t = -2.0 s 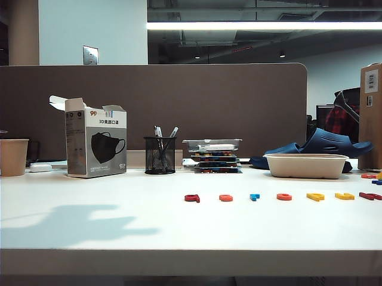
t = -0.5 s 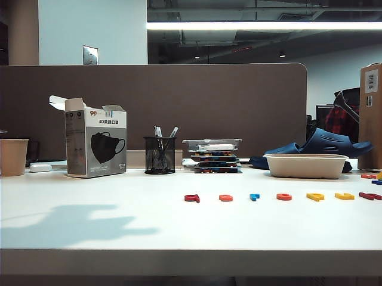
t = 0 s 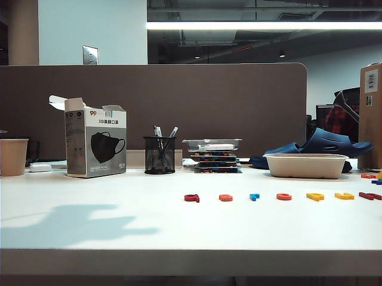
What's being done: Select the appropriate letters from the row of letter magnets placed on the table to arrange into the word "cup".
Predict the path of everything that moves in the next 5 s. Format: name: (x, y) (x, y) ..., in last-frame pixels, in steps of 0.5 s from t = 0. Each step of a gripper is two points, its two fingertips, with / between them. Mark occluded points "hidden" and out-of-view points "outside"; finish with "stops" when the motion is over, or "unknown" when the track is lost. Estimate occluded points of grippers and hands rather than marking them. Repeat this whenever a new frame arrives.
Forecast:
robot's right gripper: outside (294, 32)/(295, 32) (285, 94)/(288, 95) (271, 147)/(287, 149) (273, 167)/(291, 168) (273, 185)/(291, 185) (272, 188)/(290, 188) (272, 188)/(290, 188) (276, 198)/(295, 198) (271, 195)/(289, 196) (272, 196)/(290, 196)

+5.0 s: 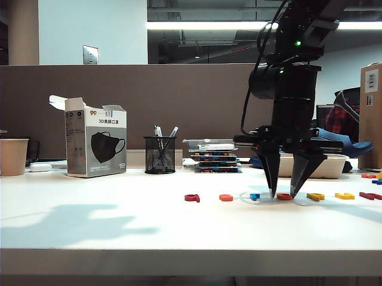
orange-red letter c magnet: (284, 197) (284, 197) (285, 197) (286, 197) (286, 197) (285, 198) (286, 155) (283, 126) (261, 154) (267, 203) (271, 218)
robot's right gripper: (272, 196)/(290, 196) (272, 196)/(291, 197) (273, 196)/(291, 197) (276, 197)/(289, 197) (277, 197)/(288, 197) (277, 197)/(289, 197) (272, 160)/(283, 161) (273, 117)/(285, 119) (243, 148)/(257, 150) (260, 208)/(274, 209) (261, 215)/(276, 217)

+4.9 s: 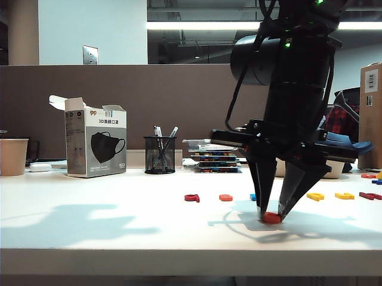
robot's right gripper: (261, 215)/(276, 217) (261, 215)/(276, 217) (253, 214)/(282, 217) (235, 197)/(286, 203) (223, 143)/(266, 151) (266, 134)/(289, 137) (300, 136)/(323, 139) (326, 148)/(349, 148) (334, 171)/(357, 171) (330, 177)/(353, 177) (330, 189)/(354, 188)

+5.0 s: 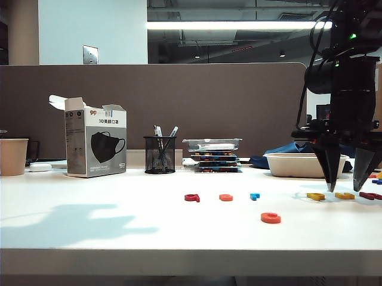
robot's right gripper: (330, 189)/(354, 189) (327, 187)/(350, 187) (327, 189)/(350, 189) (328, 195)/(352, 195) (329, 196)/(352, 195) (329, 196)/(352, 196) (331, 196)/(353, 196) (340, 196)/(355, 196) stops

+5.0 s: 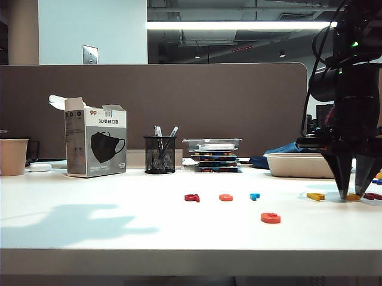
yellow letter u magnet: (351, 197) (344, 167) (341, 138) (344, 118) (331, 158) (316, 185) (313, 202) (312, 219) (309, 219) (307, 218) (304, 219)
robot's right gripper: (343, 196)/(356, 196) (336, 169)/(348, 169) (330, 130)/(343, 132) (334, 116)/(348, 118) (334, 149)/(350, 151) (299, 184)/(315, 187) (302, 196)/(319, 199) (300, 216)/(318, 219) (299, 216)/(317, 219) (296, 214)/(314, 217) (292, 214)/(317, 218)

